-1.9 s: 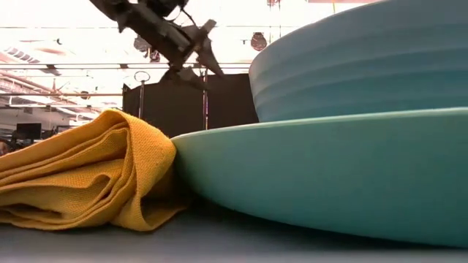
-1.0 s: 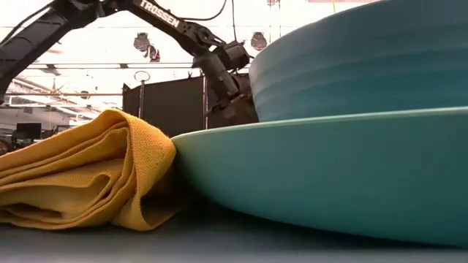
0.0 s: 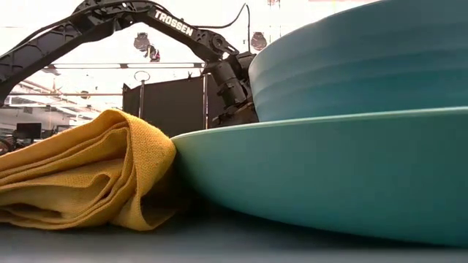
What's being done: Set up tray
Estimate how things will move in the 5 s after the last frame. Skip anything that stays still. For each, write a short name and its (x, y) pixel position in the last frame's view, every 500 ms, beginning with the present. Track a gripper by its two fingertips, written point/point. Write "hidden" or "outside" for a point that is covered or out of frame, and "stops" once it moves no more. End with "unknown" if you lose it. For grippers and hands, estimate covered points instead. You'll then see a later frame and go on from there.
robot's left gripper: (246, 139)/(259, 133) (245, 150)/(258, 144) (243, 150)/(256, 147) (232, 146)/(243, 142) (226, 135)/(230, 135) (247, 128)/(252, 123) (241, 128)/(241, 128) (243, 115)/(243, 115) (260, 87)/(260, 87) (266, 107)/(266, 107) (266, 122)/(266, 122)

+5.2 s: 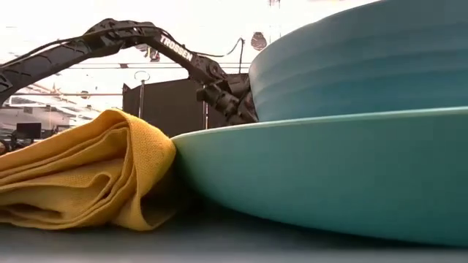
robot's left gripper: (260, 121)/(260, 121) (261, 99)/(261, 99) (273, 70)/(273, 70) (232, 83)/(233, 82) (229, 84)/(229, 84) (230, 78)/(231, 77) (233, 68)/(233, 67) (233, 67)/(233, 67) (233, 63)/(233, 63) stops
robot's right gripper: (381, 14)/(381, 14) (381, 14)/(381, 14) (383, 3)/(383, 3) outside outside (319, 27)/(319, 27) (297, 70)/(297, 70) (275, 89)/(275, 89) (279, 86)/(279, 86) (264, 94)/(264, 94) (271, 115)/(270, 115)

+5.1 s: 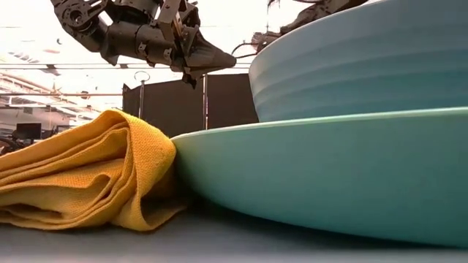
robot's left gripper: (233, 61)/(233, 60) (232, 65)/(232, 64) (233, 64)/(233, 63) (231, 68)/(231, 66) (231, 66)/(231, 64) (230, 67)/(230, 65) (230, 70)/(229, 68) stops
robot's right gripper: (270, 119)/(269, 119) (270, 135)/(266, 134) (268, 137)/(265, 136) (245, 133)/(244, 131) (250, 134)/(248, 134) (258, 146)/(253, 144) (262, 155)/(257, 152) (262, 159)/(257, 156) (261, 158)/(256, 155) (264, 169)/(259, 166) (264, 168)/(263, 167)

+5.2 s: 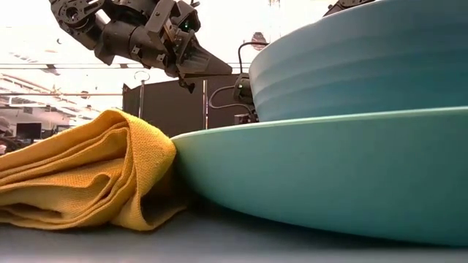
robot's right gripper: (263, 168)/(263, 167) (260, 167)/(260, 167) (256, 154)/(256, 154) (262, 156)/(261, 155) (264, 158)/(260, 155) (258, 156)/(257, 153) (250, 151)/(250, 148) (261, 157)/(260, 156) (269, 162)/(268, 161) (270, 170)/(267, 168) (270, 171)/(270, 171)

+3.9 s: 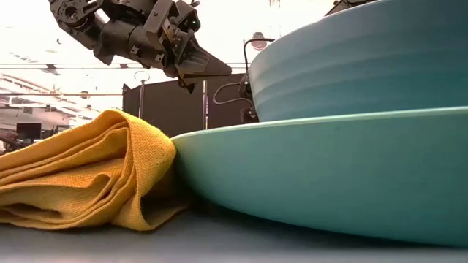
orange plastic utensil: hidden hidden hidden hidden hidden (244, 123) (259, 101) (266, 98) (264, 90) (258, 85) (252, 83)
robot's left gripper: (229, 71)/(228, 70) (229, 72)/(228, 70) (228, 73)/(228, 71) (228, 73)/(228, 71) (229, 70)/(229, 69) (229, 69)/(229, 66) (218, 94)/(219, 93) (214, 105)/(217, 93) (214, 102)/(212, 87) (223, 87)/(222, 74) (221, 89)/(221, 74)
robot's right gripper: (267, 161)/(266, 160) (269, 168)/(267, 166) (270, 171)/(269, 170) (266, 167)/(266, 167) (259, 158)/(259, 158) (256, 122)/(256, 122) (269, 99)/(269, 99) (280, 93)/(280, 93) (278, 87)/(278, 87) (272, 79)/(272, 79) (265, 82)/(265, 82)

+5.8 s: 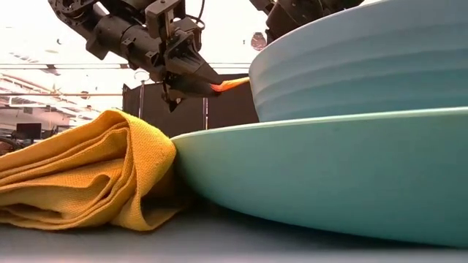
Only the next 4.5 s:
orange plastic utensil: (246, 80) (245, 78) (243, 80) (245, 75) (248, 66) (249, 59) (248, 63) (245, 75) (242, 79) (223, 56)
robot's left gripper: (218, 93)/(219, 82) (216, 95)/(217, 86) (214, 100)/(215, 98) (215, 98)/(215, 97) (220, 87)/(220, 86) (222, 80)/(222, 80) (222, 85)/(222, 84) (221, 95)/(221, 94) (218, 99)/(218, 98) (204, 68)/(204, 67)
robot's right gripper: (256, 76)/(256, 76) (253, 73)/(253, 73) (253, 74)/(253, 74) (253, 73)/(251, 71) (254, 74)/(250, 68) (258, 82)/(245, 62) (253, 76)/(238, 50) (258, 65)/(245, 37) (272, 52)/(266, 25) (302, 27)/(301, 11)

